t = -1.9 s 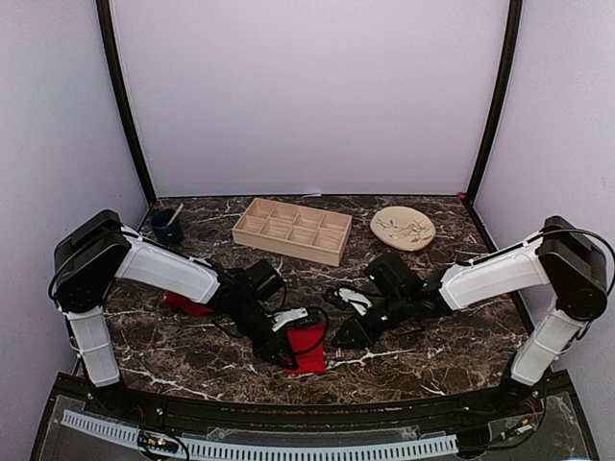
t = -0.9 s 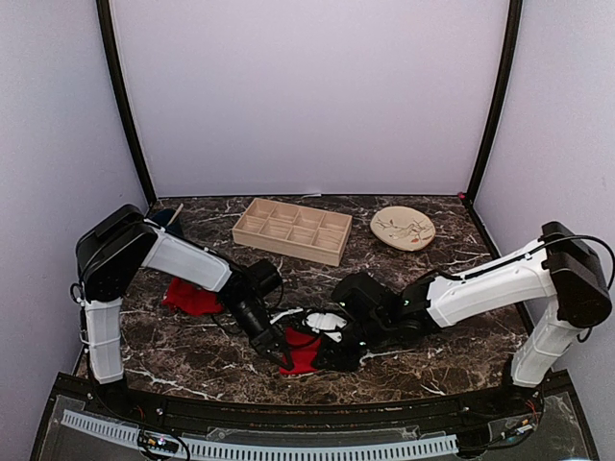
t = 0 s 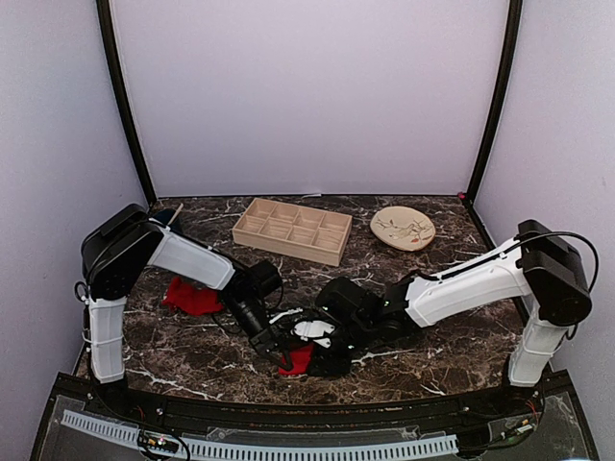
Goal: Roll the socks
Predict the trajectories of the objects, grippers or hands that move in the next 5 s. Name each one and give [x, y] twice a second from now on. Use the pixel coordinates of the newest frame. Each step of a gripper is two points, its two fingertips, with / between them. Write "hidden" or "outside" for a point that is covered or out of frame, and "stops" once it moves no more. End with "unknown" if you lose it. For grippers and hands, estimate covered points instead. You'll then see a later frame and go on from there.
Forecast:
robot's left gripper: [289, 368]/[289, 369] [289, 368]/[289, 368] [287, 367]/[289, 367] [284, 362]/[286, 363] [279, 352]/[283, 354] [271, 342]/[276, 344] [263, 333]/[269, 335] [261, 319]/[266, 323] [275, 334]/[280, 342] [278, 344]/[286, 363] [278, 345]/[285, 364]
robot's right gripper: [306, 374]/[311, 359] [308, 372]/[310, 367] [309, 370]/[310, 367] [309, 367]/[310, 364] [309, 363]/[310, 361] [310, 362]/[311, 360] [304, 363]/[305, 360] [305, 361]/[306, 359] [302, 362]/[303, 361] stops

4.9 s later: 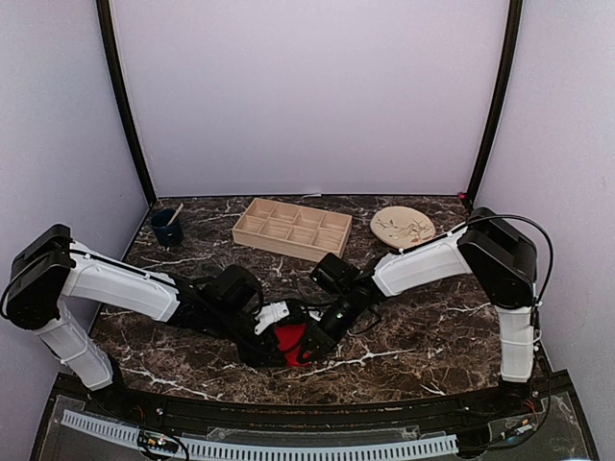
robot's left gripper: [279, 344]/[285, 363] [281, 351]/[285, 367] [281, 352]/[284, 364] [284, 357]/[285, 361] [287, 359]/[288, 361] [286, 358]/[287, 360] [286, 358]/[287, 359] stops
robot's right gripper: [300, 361]/[301, 360] [300, 361]/[301, 360] [300, 361]/[301, 360] [301, 360]/[303, 358] [302, 355]/[306, 352] [307, 345]/[313, 341] [316, 329]/[323, 322] [308, 351]/[315, 337] [302, 363]/[307, 345] [296, 365]/[300, 347] [298, 364]/[299, 356]

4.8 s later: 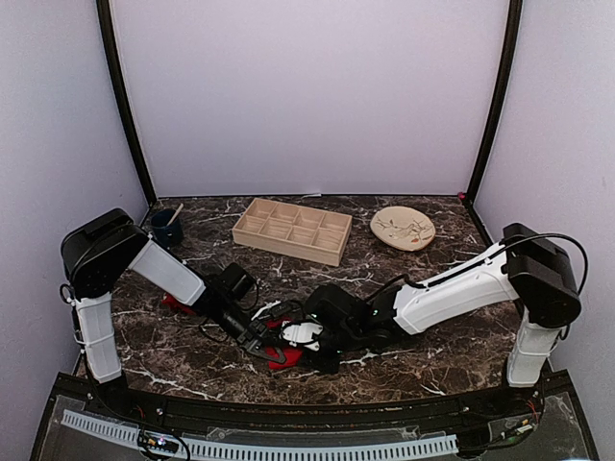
robot's left gripper: [283, 362]/[283, 362] [282, 362]/[284, 362] [280, 353]/[284, 354] [272, 338]/[279, 341] [265, 331]/[273, 335] [262, 334]/[269, 339] [268, 345]/[275, 353] [267, 342]/[273, 352] [268, 349]/[274, 361] [272, 350]/[278, 363] [276, 354]/[281, 368]
robot's right gripper: [297, 365]/[300, 353] [298, 364]/[298, 361] [297, 362]/[298, 360] [299, 360]/[299, 358] [294, 361]/[294, 359] [293, 361]/[294, 359] [295, 362]/[295, 360] stops

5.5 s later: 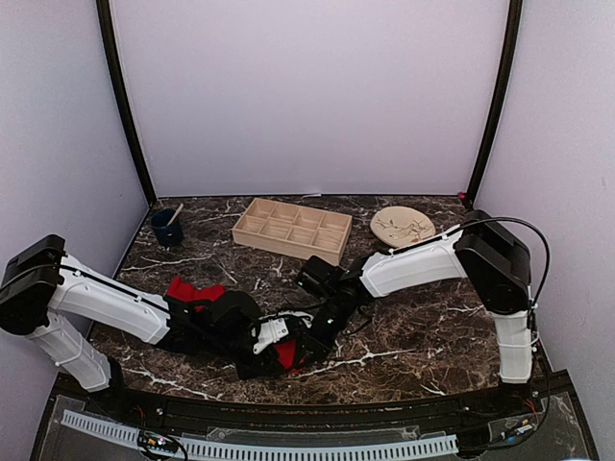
robot's left gripper: [278, 358]/[282, 370] [281, 361]/[284, 368] [286, 364]/[287, 366] [286, 365]/[287, 367] [285, 364]/[286, 365] [286, 365]/[286, 366] [284, 368]/[285, 369] [282, 369]/[282, 369] stops
robot's right gripper: [295, 367]/[296, 366] [298, 367]/[298, 366] [300, 368]/[302, 364] [298, 359]/[303, 353] [307, 347]/[313, 341] [314, 342]/[320, 334] [312, 352]/[317, 342] [304, 370]/[308, 357] [297, 375]/[300, 359] [294, 376]/[297, 361] [293, 378]/[295, 365]

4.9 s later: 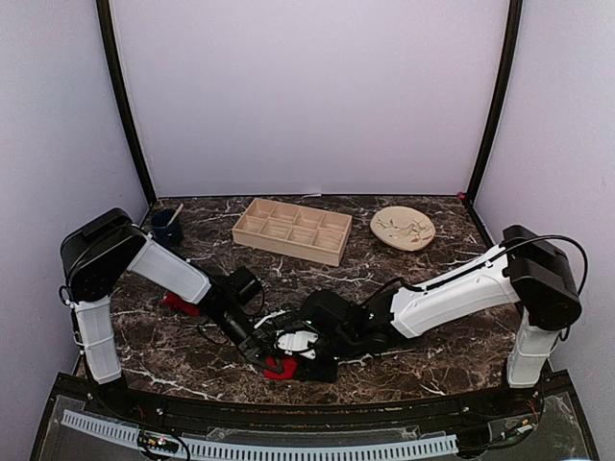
robot's left gripper: [280, 371]/[280, 372] [280, 372]/[280, 372] [276, 365]/[279, 366] [265, 350]/[272, 353] [251, 333]/[261, 338] [249, 325]/[260, 334] [250, 334]/[260, 345] [263, 356]/[271, 371] [270, 353]/[278, 371] [271, 361]/[277, 377] [275, 369]/[276, 371]

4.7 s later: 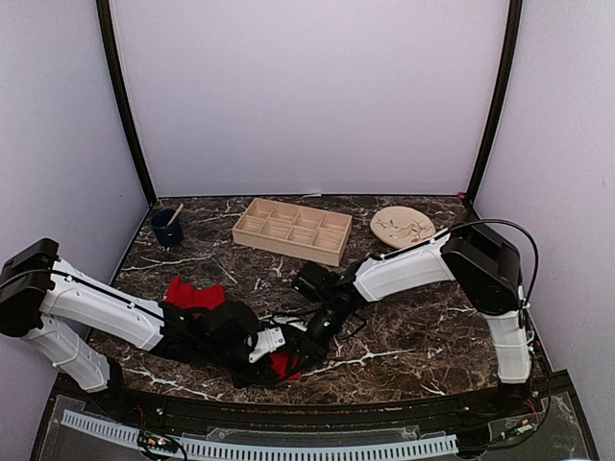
red sock: [283, 358] [283, 357] [285, 355] [295, 350] [304, 348] [303, 347] [300, 347] [296, 349] [294, 351] stops
robot's left gripper: [272, 364]/[277, 376] [275, 369]/[276, 371] [280, 366]/[281, 368] [294, 361]/[295, 363] [299, 358]/[299, 359] [297, 356]/[298, 357] [294, 358]/[294, 358] stops
robot's right gripper: [289, 374]/[289, 373] [289, 374]/[290, 371] [294, 368]/[296, 364] [307, 349]/[313, 345] [326, 336]/[335, 331] [335, 332]/[344, 324] [321, 358]/[328, 343] [306, 362]/[312, 345] [302, 366]/[307, 348] [302, 367]/[305, 354] [301, 365]/[302, 362]

